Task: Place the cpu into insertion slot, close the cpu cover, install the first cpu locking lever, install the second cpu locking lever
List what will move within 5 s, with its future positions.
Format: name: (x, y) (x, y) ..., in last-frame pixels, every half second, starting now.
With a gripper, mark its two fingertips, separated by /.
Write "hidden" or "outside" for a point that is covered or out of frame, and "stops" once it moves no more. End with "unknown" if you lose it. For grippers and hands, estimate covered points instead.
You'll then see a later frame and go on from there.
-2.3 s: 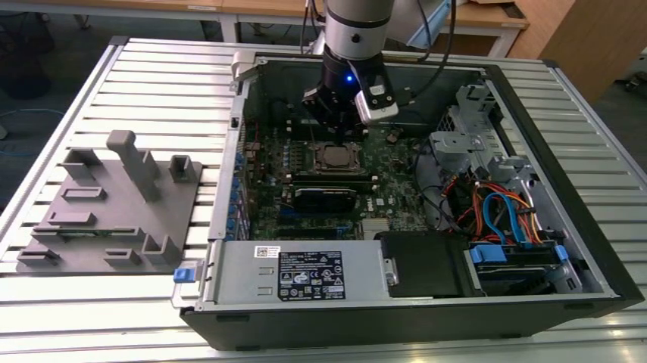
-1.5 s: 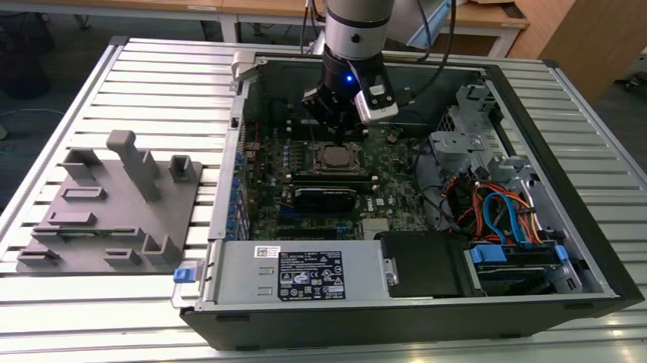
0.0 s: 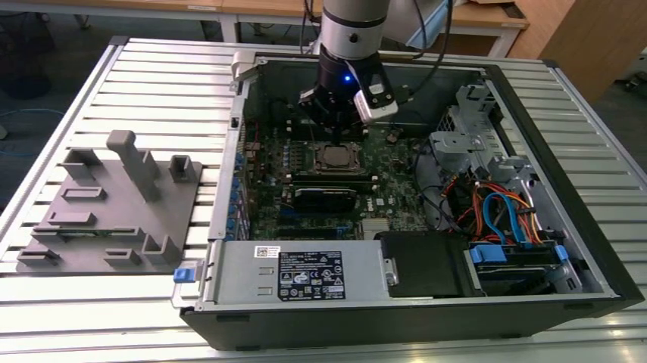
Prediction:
gripper: (335, 150)/(335, 150) (332, 150)/(331, 150) (330, 150)/(330, 150) (328, 150)/(327, 150) (323, 150)/(323, 150) (317, 150)/(317, 150) (310, 150)/(310, 150) (305, 150)/(304, 150) (304, 149)/(303, 149) stops

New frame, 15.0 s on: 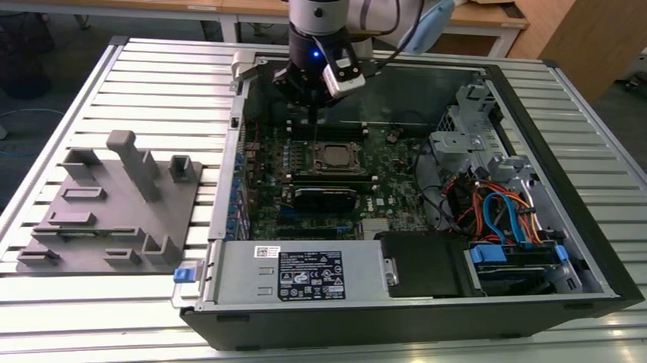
metal CPU locking lever: (316, 129) (321, 131) (330, 134) stops
gripper: (312, 130)/(312, 130) (316, 130)/(315, 130) (317, 130)/(316, 130) (317, 130)/(316, 130) (317, 130)/(316, 130) (318, 130)/(317, 130) (320, 131)/(320, 131) (323, 132)/(323, 132) (324, 133)/(323, 133) stops

